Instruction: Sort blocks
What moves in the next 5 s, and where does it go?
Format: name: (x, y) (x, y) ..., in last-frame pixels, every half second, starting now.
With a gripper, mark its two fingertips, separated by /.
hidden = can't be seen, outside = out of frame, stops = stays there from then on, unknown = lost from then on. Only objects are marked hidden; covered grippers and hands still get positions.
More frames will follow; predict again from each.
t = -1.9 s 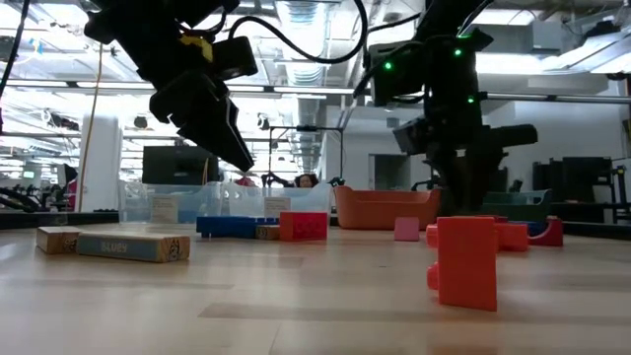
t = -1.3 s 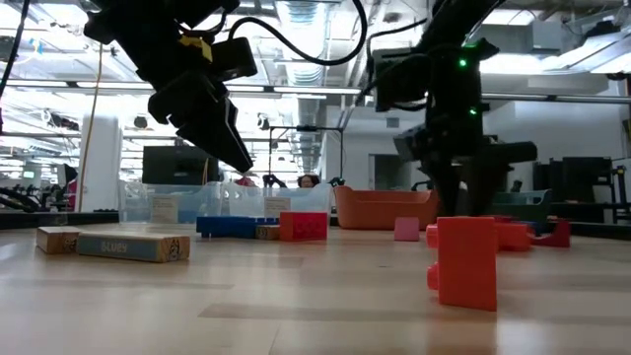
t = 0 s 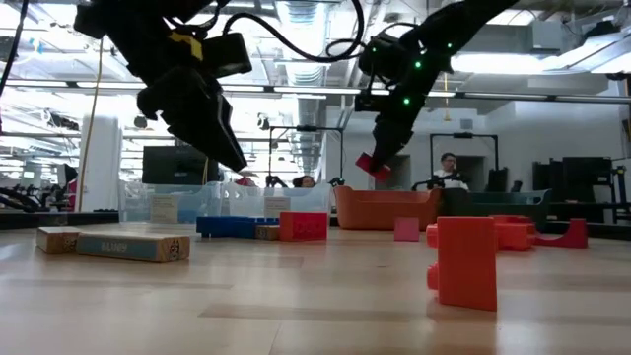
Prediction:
red toy brick: (509, 230) (509, 230) (509, 230) (509, 230) (509, 230) (489, 212) (464, 191) (450, 177) hidden hidden hidden
red arch block: (551, 234) (551, 234) (551, 234) (551, 234) (551, 234) (559, 234) (569, 234) (575, 235) stops
robot's left gripper: (244, 165)/(240, 168) (237, 171)/(232, 174) (238, 170)/(234, 172) (255, 157)/(252, 157) (251, 158)/(246, 155) (233, 70)/(230, 59) (229, 70)/(225, 59) (222, 76)/(217, 65) (221, 79)/(217, 69) (222, 80)/(218, 71) (219, 84)/(215, 74)
robot's right gripper: (371, 170)/(373, 167) (380, 197)/(384, 192) (422, 159)/(418, 157) (504, 202)/(480, 197) (515, 221)/(487, 213) (520, 234)/(494, 226) (505, 234)/(489, 229) (438, 161)/(440, 156) (462, 174)/(470, 172) (471, 201)/(480, 197) (450, 150)/(451, 156)

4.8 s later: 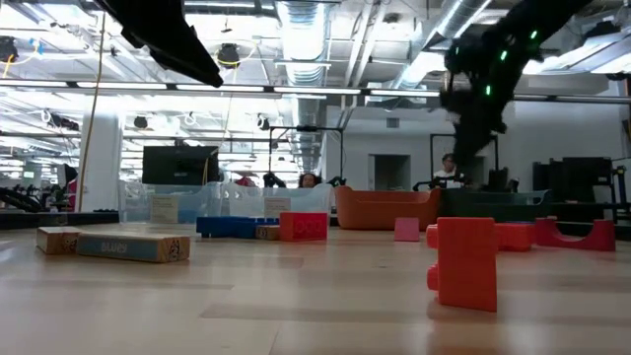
long red-orange toy brick: (495, 237) (495, 237) (495, 237) (495, 237) (547, 237) (557, 238) (557, 238) (531, 213) (501, 182) (480, 171) hidden
robot's left gripper: (221, 82)/(217, 72) (218, 88)/(213, 80) (216, 94)/(212, 86) (216, 93)/(212, 85) (216, 94)/(212, 86) (215, 95)/(210, 87) (213, 97)/(208, 89) (211, 98)/(205, 91) (210, 99)/(205, 92) (210, 99)/(206, 91) (201, 109)/(195, 103)
robot's right gripper: (452, 161)/(460, 162) (481, 161)/(467, 166) (518, 223)/(482, 212) (550, 228)/(492, 218) (555, 252)/(497, 238) (557, 226)/(521, 217) (566, 245)/(535, 237) (563, 251)/(542, 245) (462, 148)/(461, 138) (472, 175)/(480, 170) (470, 207)/(479, 201)

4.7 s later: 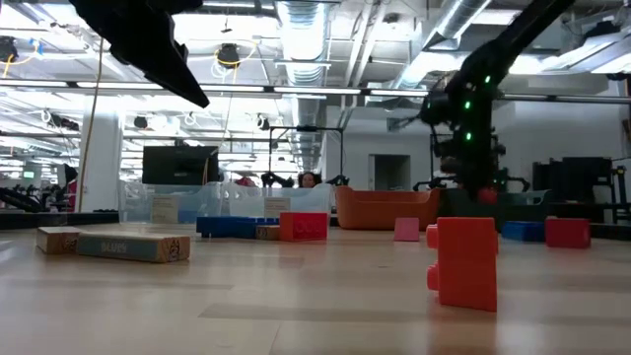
red arch block: (568, 233) (568, 233) (568, 233) (568, 233) (568, 233) (570, 233) (523, 192) (464, 142) hidden hidden hidden
robot's left gripper: (207, 103)/(202, 96) (201, 109)/(195, 103) (208, 101)/(203, 94) (210, 100)/(205, 92) (209, 99)/(204, 91) (209, 99)/(204, 92) (209, 99)/(203, 92) (210, 99)/(204, 92) (217, 92)/(213, 86) (212, 93)/(207, 90) (213, 96)/(209, 92)
robot's right gripper: (470, 200)/(478, 195) (466, 183)/(475, 177) (458, 144)/(440, 141) (509, 199)/(467, 184) (570, 202)/(549, 192) (568, 229)/(567, 219) (576, 236)/(575, 233) (478, 141)/(477, 142) (368, 147)/(371, 148) (371, 198)/(376, 199) (382, 157)/(388, 160)

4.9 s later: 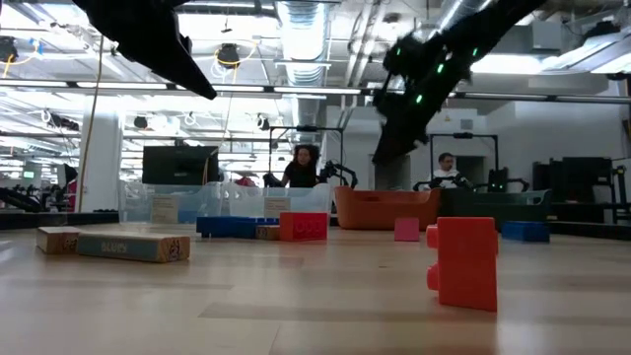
blue toy brick: (525, 232) (525, 232) (525, 232) (525, 232) hidden hidden hidden hidden (447, 220) (414, 169) (360, 85)
robot's left gripper: (215, 94)/(210, 91) (211, 96)/(207, 90) (209, 94)/(204, 90) (209, 95)/(204, 89) (208, 96)/(203, 90) (208, 95)/(203, 90) (205, 99)/(200, 92) (206, 98)/(201, 92) (204, 99)/(200, 93) (221, 81)/(204, 88) (263, 22)/(251, 28)
robot's right gripper: (372, 162)/(380, 164) (480, 193)/(484, 192) (570, 202)/(545, 196) (559, 215)/(528, 206) (485, 228)/(466, 214) (467, 213)/(444, 204) (459, 218)/(438, 211) (467, 228)/(439, 221) (463, 242)/(444, 237) (394, 150)/(390, 158) (350, 73)/(342, 96)

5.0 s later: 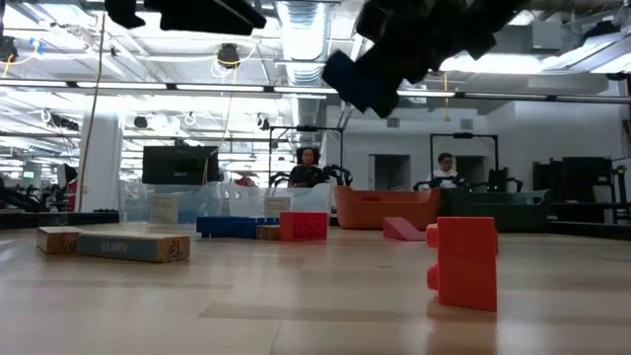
blue toy brick: (360, 85) (334, 76) (308, 67) (266, 84) (213, 128) (186, 148) (179, 167) (175, 185) (174, 194) stops
robot's left gripper: (263, 22)/(251, 28) (298, 50)/(283, 62) (300, 62)/(291, 71) (276, 78)/(270, 82) (208, 137)/(209, 140) (183, 142)/(186, 145) (175, 164)/(178, 168) (171, 182)/(177, 189) (183, 154)/(189, 161) (206, 137)/(209, 143) (204, 164)/(202, 165)
robot's right gripper: (350, 73)/(342, 96) (303, 71)/(297, 98) (294, 48)/(286, 79) (357, 90)/(348, 121) (401, 139)/(397, 153) (418, 150)/(414, 166) (415, 122)/(407, 143) (413, 117)/(405, 140) (397, 122)/(395, 137) (391, 131)/(392, 137) (400, 155)/(403, 160)

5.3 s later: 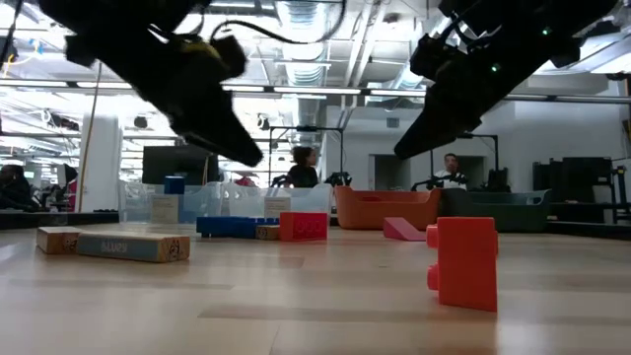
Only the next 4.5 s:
red toy brick: (304, 226) (304, 226) (305, 220) (309, 206) (301, 129) (311, 103) (324, 91) (324, 88) (325, 92) (325, 100)
blue toy brick: (226, 227) (226, 227) (220, 226) (207, 225) stops
robot's left gripper: (257, 162)/(260, 159) (312, 192)/(324, 194) (307, 219)/(321, 225) (309, 222)/(312, 225) (298, 102)/(302, 101) (320, 103)/(321, 101) (332, 85)/(332, 81) (330, 87)/(330, 84) (329, 88)/(330, 85) (322, 95)/(323, 90)
robot's right gripper: (396, 152)/(399, 157) (396, 153)/(400, 158) (395, 152)/(399, 157) (394, 150)/(397, 155) (386, 138)/(389, 144) (366, 83)/(369, 96) (363, 89)/(363, 100) (327, 105)/(330, 110) (325, 107)/(327, 111) (337, 123)/(338, 125)

